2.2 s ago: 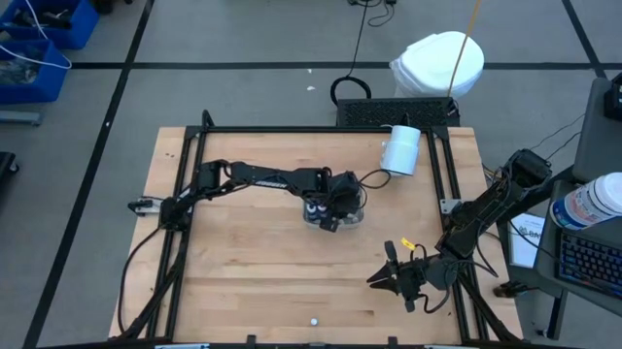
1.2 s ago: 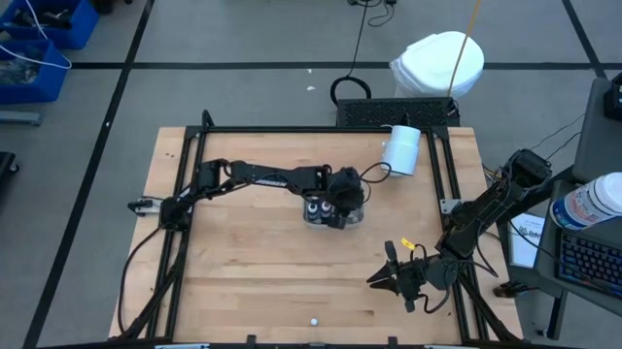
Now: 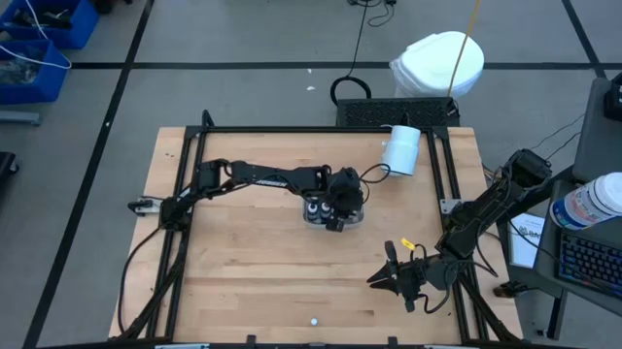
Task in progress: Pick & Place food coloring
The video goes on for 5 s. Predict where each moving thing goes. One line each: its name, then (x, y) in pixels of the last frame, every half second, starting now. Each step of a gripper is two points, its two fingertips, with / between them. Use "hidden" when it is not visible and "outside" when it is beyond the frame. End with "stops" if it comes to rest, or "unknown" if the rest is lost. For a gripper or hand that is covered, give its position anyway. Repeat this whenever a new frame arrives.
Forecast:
robot's left gripper: (356, 209)/(355, 214) (355, 211)/(354, 216) (354, 208)/(352, 214) (356, 207)/(354, 215) (353, 189)/(351, 199) (280, 188)/(280, 188) (253, 222)/(253, 222) (255, 236)/(255, 236) (247, 244)/(247, 244) (250, 236)/(249, 236) (255, 218)/(255, 219)
robot's right gripper: (369, 286)/(367, 283) (369, 286)/(367, 283) (369, 286)/(367, 283) (369, 286)/(367, 283) (369, 287)/(367, 283) (368, 288)/(367, 284) (368, 287)/(367, 284) (366, 283)/(365, 280) (358, 275)/(358, 272) (355, 278)/(353, 274) (337, 269)/(337, 269)

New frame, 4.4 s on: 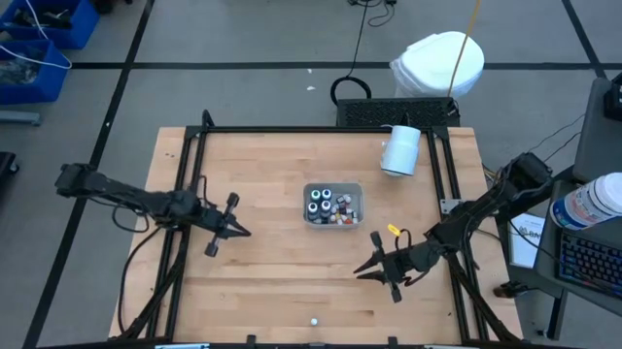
robot's left gripper: (252, 236)/(252, 236) (254, 220)/(254, 221) stops
robot's right gripper: (355, 277)/(354, 273) (345, 267)/(345, 267) (312, 317)/(312, 317) (306, 337)/(301, 329) (313, 341)/(303, 327) (314, 329)/(306, 315) stops

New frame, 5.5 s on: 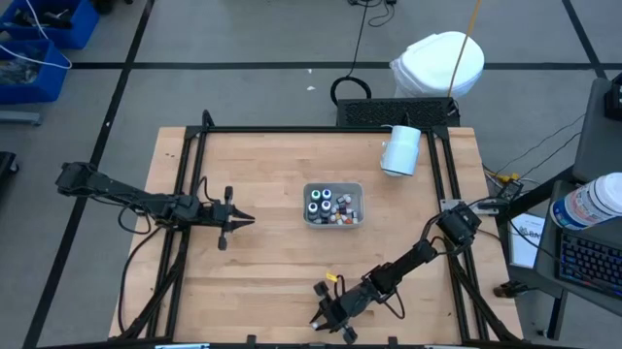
small white-capped food coloring bottle: (315, 325) (317, 291) (328, 244) (342, 194) (341, 200) (341, 197) (339, 196) hidden hidden hidden hidden
robot's right gripper: (314, 330)/(310, 323) (310, 323)/(309, 319) (324, 247)/(324, 242) (338, 193)/(340, 190) (341, 199)/(342, 196) (339, 195)/(341, 192) (335, 193)/(337, 191) (334, 194)/(336, 191) (328, 195)/(330, 192) (331, 192)/(334, 190) (333, 194)/(337, 190)

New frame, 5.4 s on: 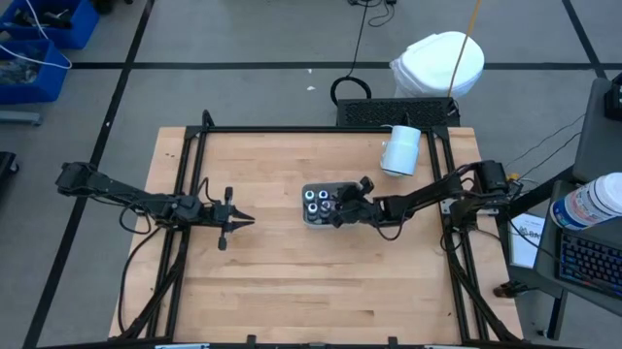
robot's left gripper: (256, 220)/(256, 223) (256, 219)/(256, 221) (262, 228)/(262, 228) (280, 228)/(280, 228) (288, 223)/(288, 223) (290, 216)/(290, 216) (290, 215)/(290, 215) (299, 217)/(299, 217) (298, 216)/(298, 217) (291, 214)/(291, 214) (279, 217)/(279, 218)
robot's right gripper: (332, 194)/(337, 189) (353, 189)/(354, 188) (367, 205)/(367, 205) (374, 202)/(374, 202) (366, 211)/(366, 211) (357, 211)/(357, 211) (357, 205)/(357, 205) (354, 202)/(354, 202) (353, 207)/(353, 207) (358, 209)/(358, 209) (363, 215)/(363, 215)

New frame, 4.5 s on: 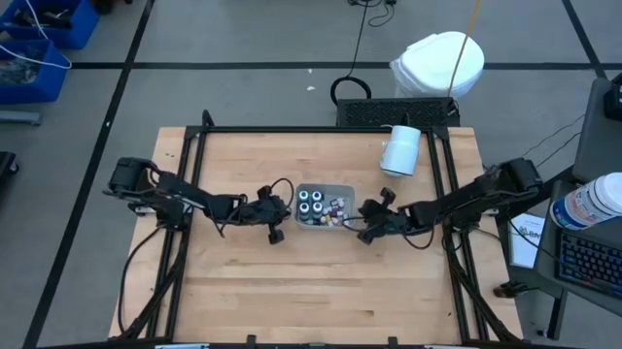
robot's left gripper: (291, 214)/(291, 214) (279, 217)/(279, 218) (250, 213)/(250, 213) (237, 206)/(237, 206) (241, 213)/(241, 214) (242, 212)/(242, 212) (243, 203)/(243, 205) stops
robot's right gripper: (358, 209)/(358, 209) (363, 215)/(363, 215) (377, 216)/(377, 216) (391, 201)/(391, 201) (389, 205)/(389, 205) (389, 204)/(389, 204) (390, 196)/(390, 196) stops

